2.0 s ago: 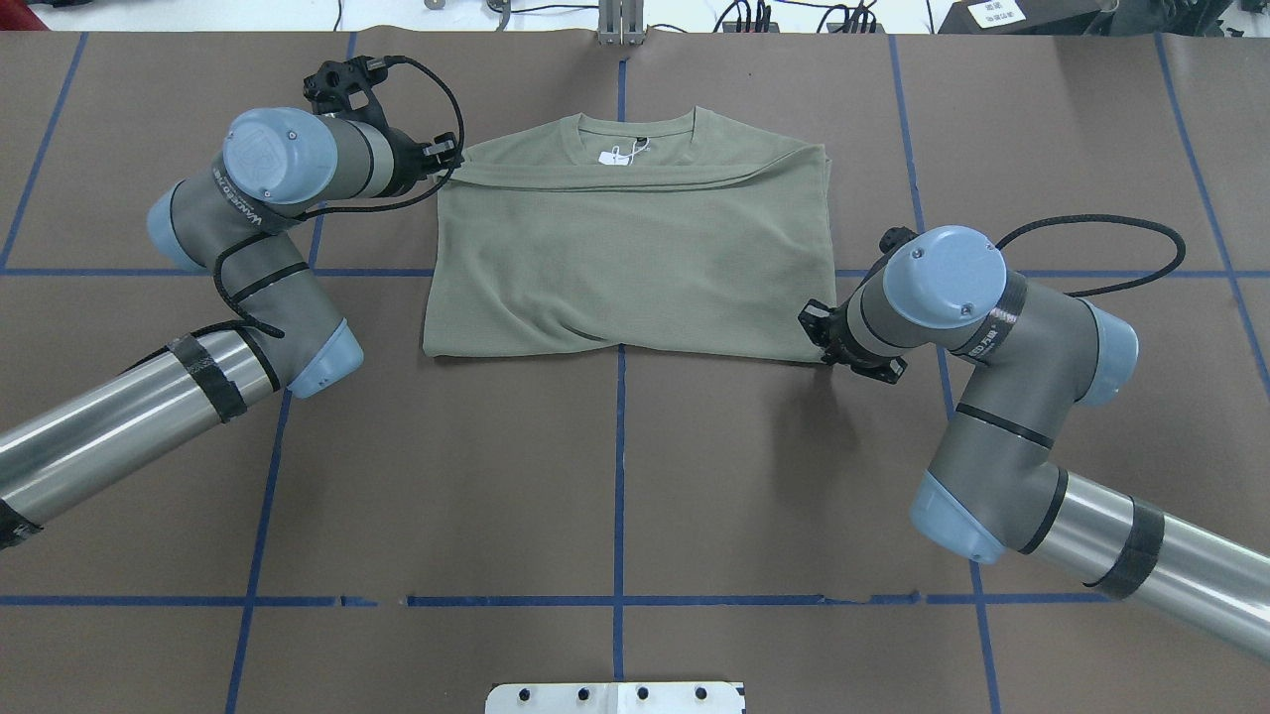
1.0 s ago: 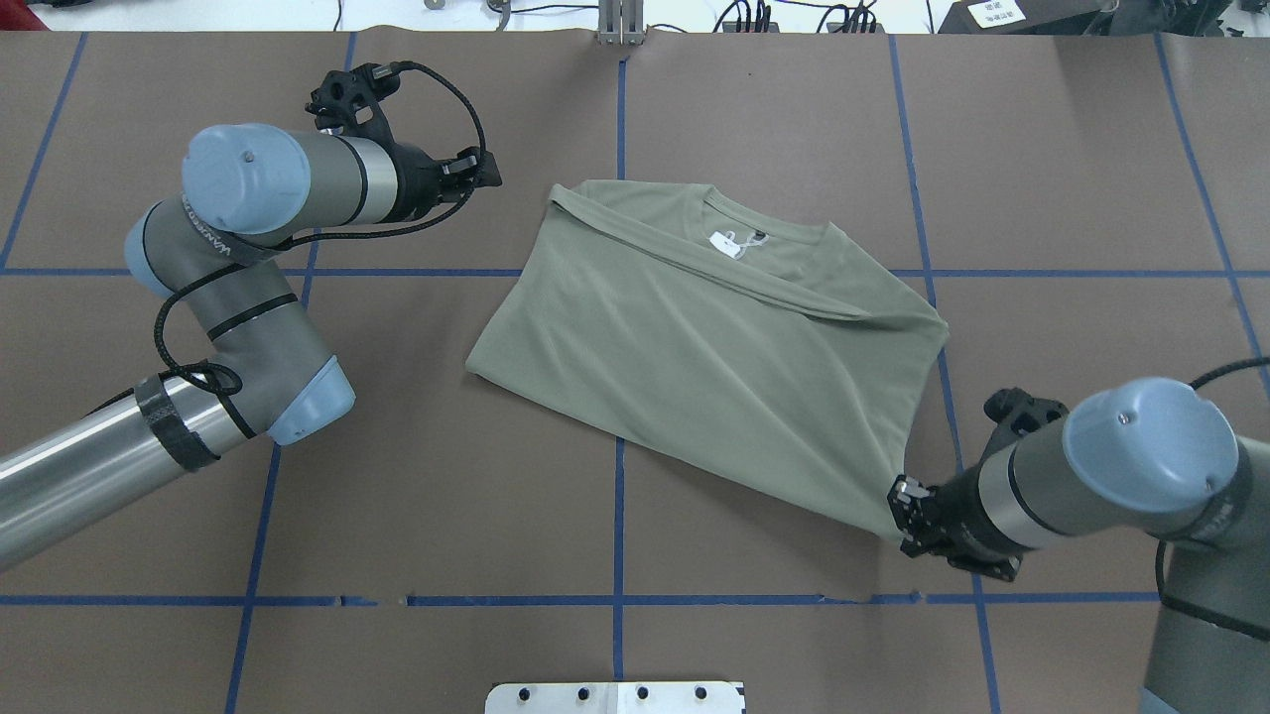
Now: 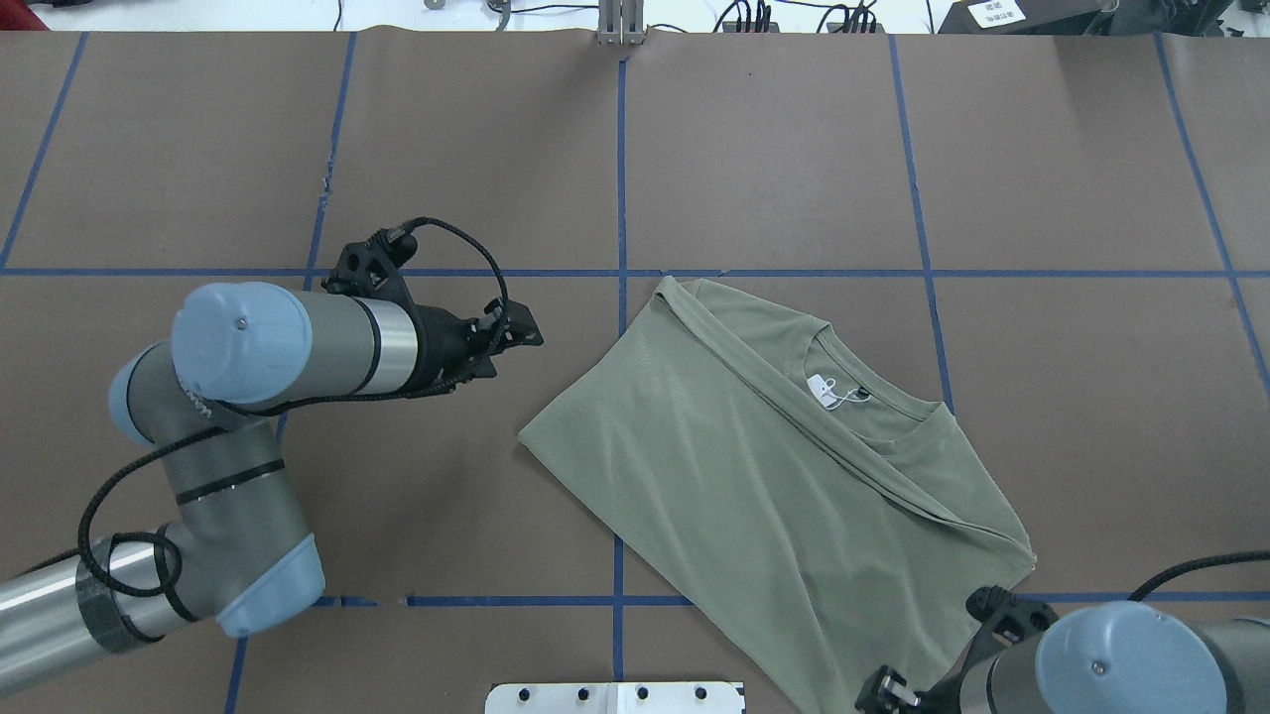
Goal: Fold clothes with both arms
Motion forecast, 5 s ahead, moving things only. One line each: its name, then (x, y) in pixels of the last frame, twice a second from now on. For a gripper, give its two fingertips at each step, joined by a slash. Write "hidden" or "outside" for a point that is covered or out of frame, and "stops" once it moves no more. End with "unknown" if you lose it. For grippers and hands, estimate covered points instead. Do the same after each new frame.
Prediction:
olive green T-shirt: (790, 488) (790, 488) (790, 488) (790, 488) (790, 488) (735, 457) (672, 383) (643, 343) stops
robot's left gripper: (497, 362)/(539, 334) (506, 454)/(552, 429) (510, 458)/(550, 438) (517, 455)/(550, 438) (528, 446)/(549, 436) (505, 345)/(506, 344) (511, 184)/(513, 184) (517, 143)/(519, 141) (477, 195)/(510, 179) (454, 207)/(489, 191) (448, 213)/(483, 196)
robot's right gripper: outside (867, 539)/(936, 607) (872, 513)/(938, 581) (873, 513)/(939, 581) (876, 513)/(941, 580) (874, 512)/(939, 580) (876, 483)/(939, 552) (831, 426)/(889, 496) (747, 393)/(811, 445) (721, 422)/(798, 437) (723, 466)/(769, 463)

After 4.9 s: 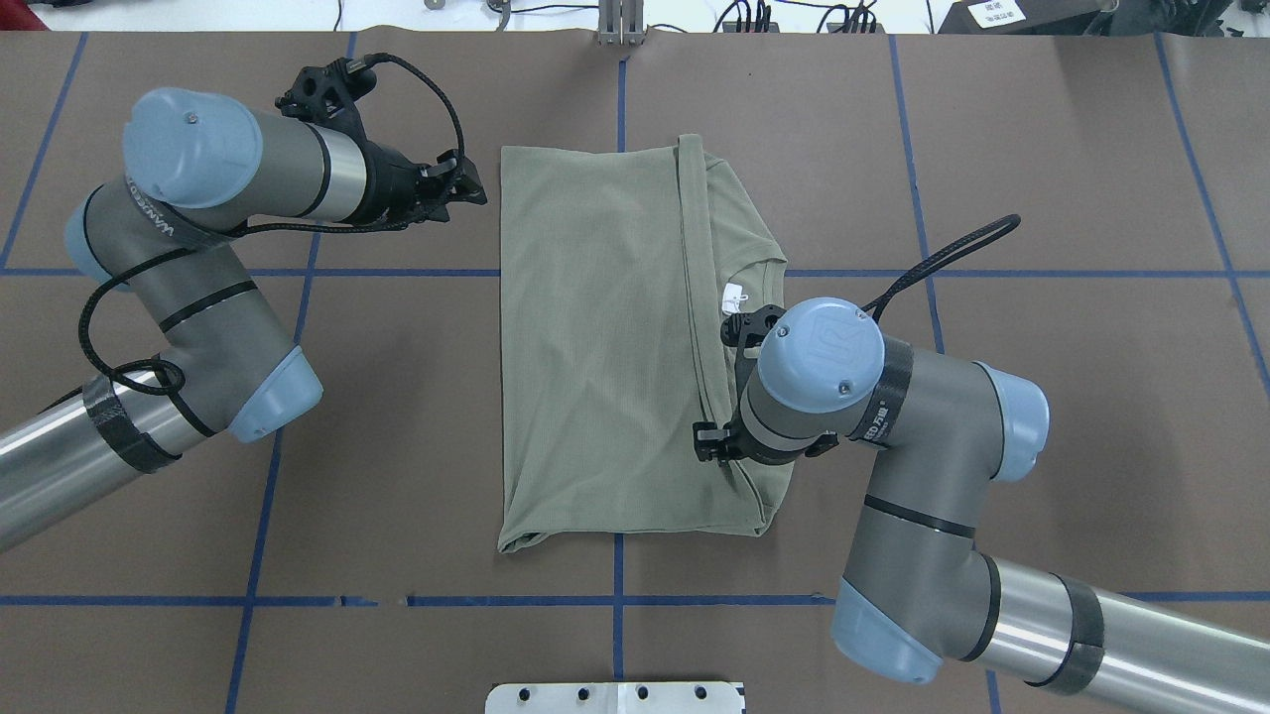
robot's right gripper: (722, 460)/(774, 458) (724, 482)/(763, 476) (727, 480)/(761, 470) (726, 478)/(757, 468) (739, 472)/(740, 472) (778, 469)/(780, 469) (802, 504)/(804, 504) (779, 502)/(819, 497) (749, 470)/(823, 502) (750, 461)/(808, 516) (741, 486)/(799, 541)

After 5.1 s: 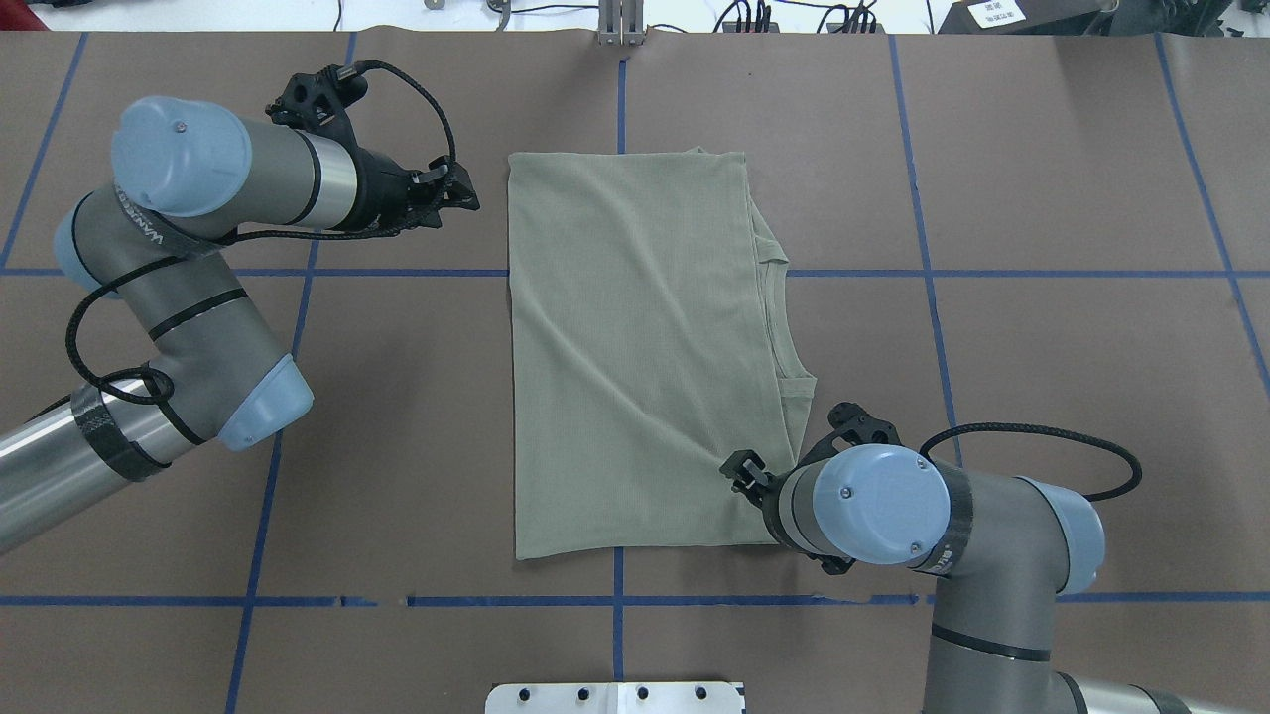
robot's left gripper: (442, 217)/(477, 201) (443, 217)/(478, 200) (443, 216)/(478, 200) (443, 216)/(478, 199) (443, 216)/(478, 199) (440, 221)/(475, 204) (474, 314)/(506, 289) (513, 469)/(545, 440) (513, 528)/(549, 499) (513, 562)/(551, 533) (523, 562)/(548, 543)
robot's right gripper: (740, 486)/(799, 540) (742, 482)/(799, 535) (738, 474)/(793, 527) (745, 481)/(785, 519) (751, 490)/(766, 505) (754, 492)/(759, 496) (759, 494)/(764, 499) (761, 506)/(766, 511) stops

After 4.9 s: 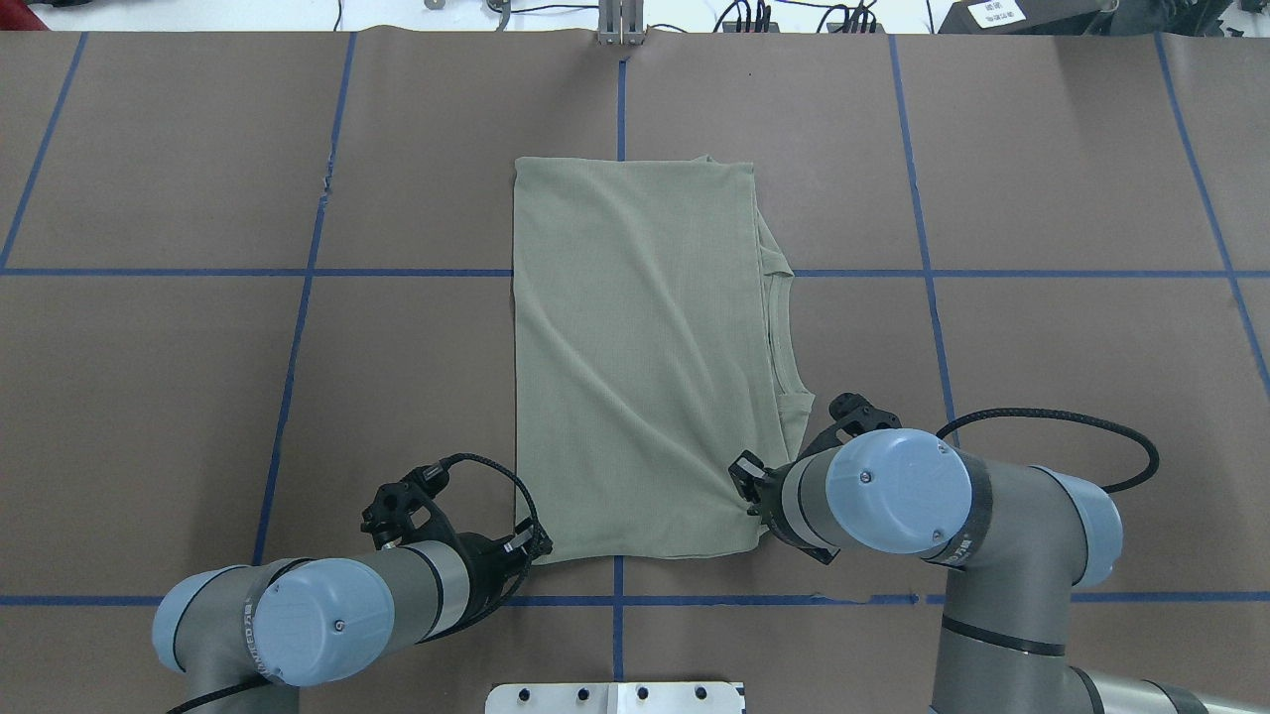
olive green T-shirt: (651, 359) (651, 362) (656, 396) (662, 413) (661, 367) (661, 341) (654, 330) (639, 310) stops
robot's left gripper: (519, 564)/(550, 541) (538, 553)/(540, 552) (544, 588)/(547, 586) (557, 545)/(560, 542) (549, 369)/(551, 367) (531, 281)/(533, 279) (525, 249)/(527, 248) (490, 209)/(502, 203) (453, 179)/(485, 163) (320, 164)/(354, 157) (86, 152)/(123, 160)
robot's right gripper: (756, 509)/(761, 513) (756, 510)/(761, 515) (758, 544)/(763, 550) (780, 514)/(784, 521) (754, 359)/(758, 366) (737, 285)/(740, 290) (733, 254)/(737, 260) (754, 190)/(784, 217) (819, 151)/(879, 186) (933, 133)/(997, 168) (1114, 151)/(1180, 172)

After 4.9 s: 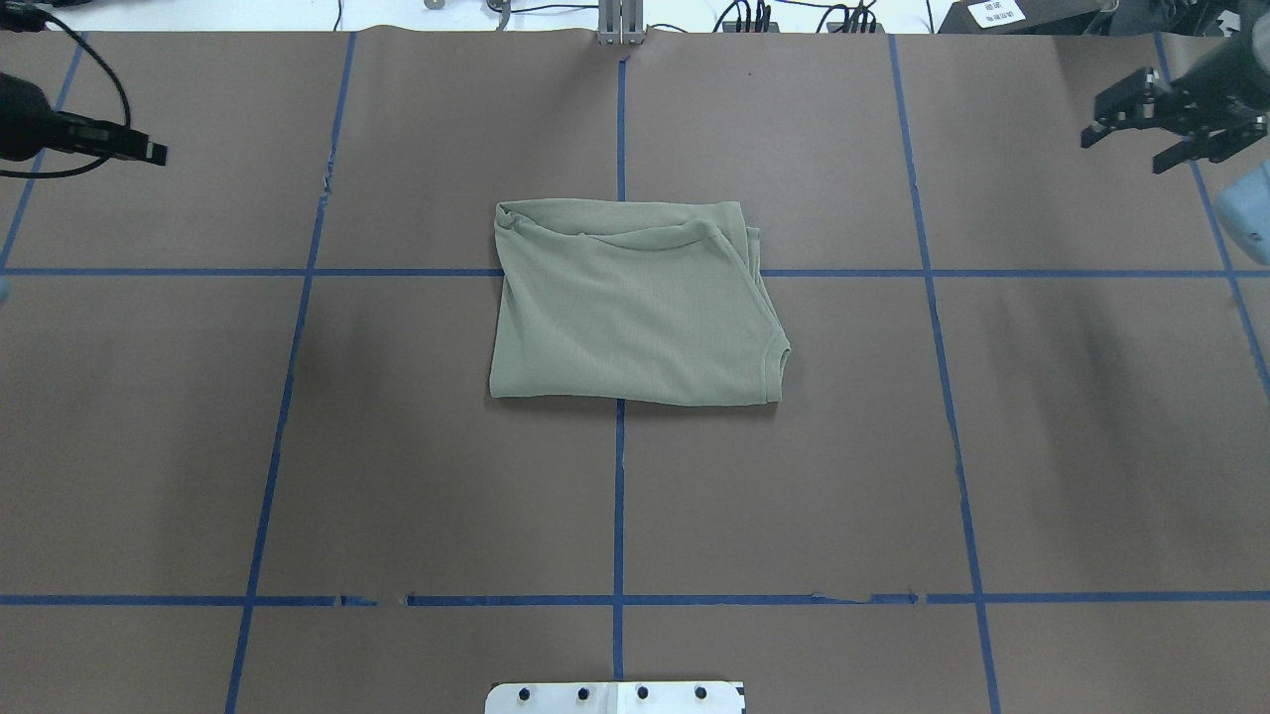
robot's left gripper: (123, 151)/(159, 157) outside outside outside outside outside outside outside outside outside outside
robot's right gripper: (1088, 145)/(1154, 168) (1234, 188)/outside outside outside outside outside outside outside outside outside outside

